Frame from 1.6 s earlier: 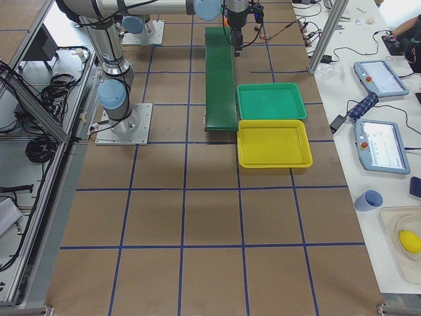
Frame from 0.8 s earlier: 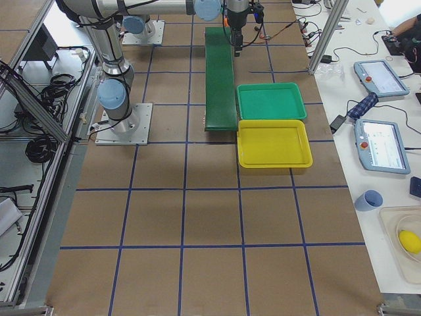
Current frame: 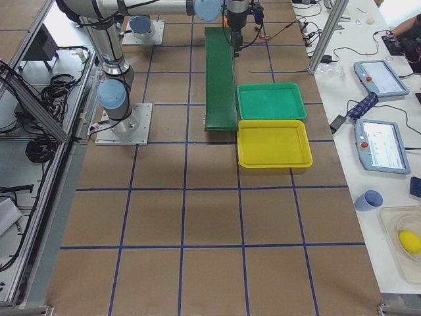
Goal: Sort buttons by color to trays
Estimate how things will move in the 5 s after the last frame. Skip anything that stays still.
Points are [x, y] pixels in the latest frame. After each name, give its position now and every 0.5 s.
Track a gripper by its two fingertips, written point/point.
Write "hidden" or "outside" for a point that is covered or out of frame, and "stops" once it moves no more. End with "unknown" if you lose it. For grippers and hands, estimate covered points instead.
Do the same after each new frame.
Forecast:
robot's left gripper: outside outside outside/[229, 1] [232, 2]/[228, 6] [232, 8]/[227, 12] [231, 11]/[226, 16] [231, 12]/[226, 17] [231, 15]/[226, 20] [230, 16]/[225, 21] [229, 19]/[226, 22] [230, 16]/[228, 18]

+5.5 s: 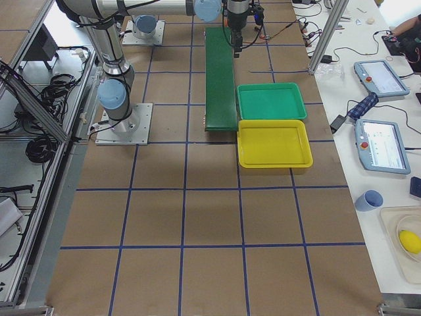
yellow push button with black body: hidden hidden hidden [219, 32] [219, 34] [219, 37] [220, 39] [220, 41] [220, 43] [220, 45] hidden
robot's left gripper: [228, 10]/[224, 11] [222, 20]/[217, 21] [221, 31]/[215, 30] [222, 35]/[216, 34] [230, 28]/[217, 27] [235, 12]/[222, 13] [234, 7]/[222, 8] [234, 9]/[223, 10] [235, 11]/[224, 12] [231, 14]/[220, 14] [230, 16]/[219, 16]
robot's right gripper: [234, 44]/[236, 57] [233, 43]/[236, 56] [232, 37]/[235, 50] [232, 36]/[235, 49] [231, 36]/[234, 49] [231, 36]/[233, 49] [231, 36]/[233, 49] [231, 36]/[234, 49] [231, 36]/[233, 49] [231, 39]/[234, 52] [223, 52]/[232, 64]

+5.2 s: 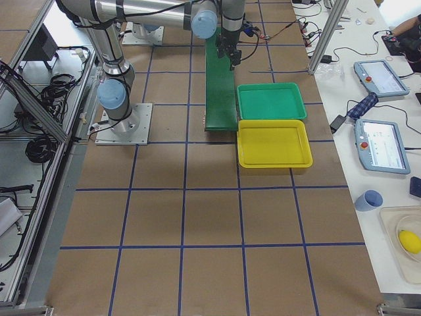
yellow push button with black body: hidden hidden hidden [228, 10] [225, 17] [222, 25] [220, 31] [220, 34] hidden hidden hidden
robot's left gripper: [231, 16]/[220, 16] [230, 18]/[221, 18] [228, 18]/[224, 18] [229, 13]/[225, 13] [226, 24]/[221, 23] [222, 33]/[216, 32] [226, 29]/[212, 29] [233, 14]/[220, 16] [233, 4]/[223, 8] [230, 1]/[224, 7] [230, 7]/[226, 12]
robot's right gripper: [221, 59]/[232, 71] [216, 82]/[232, 90] [211, 97]/[230, 100] [207, 101]/[226, 102] [209, 102]/[227, 102] [213, 101]/[230, 100] stops

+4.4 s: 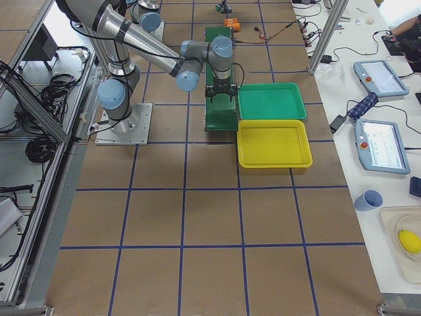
yellow push button with black body: hidden hidden hidden hidden hidden [222, 87] [222, 90] [222, 91] [222, 92] [227, 93] [243, 94]
green push button with black body: [226, 10] [226, 10] [226, 10] [225, 10] [225, 9] [224, 10] [225, 19] hidden hidden hidden hidden
robot's left gripper: [230, 1]/[224, 7] [230, 5]/[225, 11] [230, 11]/[227, 15] [228, 9]/[226, 12] [228, 7]/[225, 9] [227, 13]/[222, 14] [228, 24]/[221, 24] [226, 36]/[219, 35] [226, 37]/[213, 37] [236, 19]/[221, 20] [236, 9]/[224, 12]
robot's right gripper: [213, 102]/[230, 101] [213, 102]/[230, 101] [213, 100]/[230, 99] [213, 96]/[230, 94] [213, 96]/[231, 95] [215, 96]/[231, 94] [214, 95]/[231, 94] [215, 95]/[230, 94] [216, 96]/[229, 95] [220, 97]/[228, 96] [235, 94]/[243, 93]

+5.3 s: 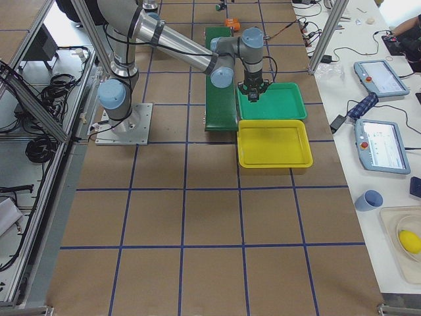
yellow push button with black body: [253, 95] [254, 110] [254, 126] [255, 138] stops
yellow push button with black body: hidden hidden hidden [222, 71] [222, 74] hidden hidden hidden [223, 85] [223, 86] [238, 91]
orange cylinder: [230, 22] [230, 22] [230, 22] [230, 22] [230, 22] [231, 21] [228, 20] [223, 20] [219, 21] [215, 22] [216, 28]
robot's left gripper: [233, 5]/[223, 9] [228, 11]/[225, 16] [226, 16]/[227, 21] [226, 19]/[229, 24] [226, 21]/[229, 26] [228, 22]/[229, 25] [230, 18]/[230, 21] [228, 14]/[225, 16] [220, 23]/[213, 24] [218, 32]/[210, 32] [221, 36]/[214, 35]
robot's right gripper: [248, 98]/[256, 98] [255, 115]/[263, 115] [255, 131]/[263, 131] [251, 132]/[267, 132] [237, 113]/[256, 112] [219, 101]/[237, 101] [215, 94]/[232, 93] [213, 90]/[230, 89] [216, 87]/[232, 85] [219, 88]/[231, 87] [228, 89]/[234, 88]

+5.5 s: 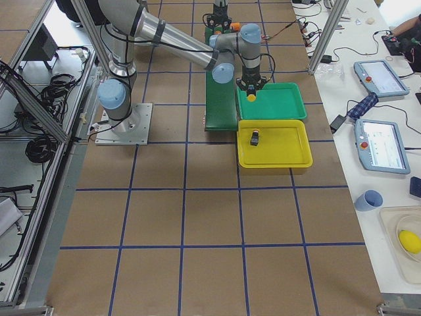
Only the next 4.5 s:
yellow push button with black body: [251, 95] [264, 118] [266, 129] [267, 130] stops
green push button with black body: hidden hidden [220, 71] [220, 74] [220, 77] [220, 80] [221, 83] [221, 86] [224, 87] [228, 88]
orange cylinder: [218, 34] [218, 41] [218, 43] hidden hidden hidden hidden hidden hidden hidden
orange cylinder: [234, 27] [234, 27] [234, 27] [234, 27] [234, 27] [234, 27] [234, 27] [234, 27] [233, 23] [232, 18]
robot's left gripper: [222, 36]/[213, 35] [229, 27]/[215, 27] [240, 11]/[227, 14] [241, 13]/[234, 19] [237, 17]/[236, 24] [233, 21]/[236, 27] [233, 22]/[236, 29] [231, 24]/[235, 31] [231, 28]/[234, 31] [232, 20]/[233, 23]
robot's right gripper: [250, 98]/[257, 98] [262, 119]/[269, 118] [262, 125]/[274, 124] [255, 118]/[274, 117] [229, 104]/[247, 104] [218, 96]/[236, 95] [215, 90]/[232, 89] [214, 91]/[231, 90] [215, 92]/[229, 91] [228, 92]/[235, 91]

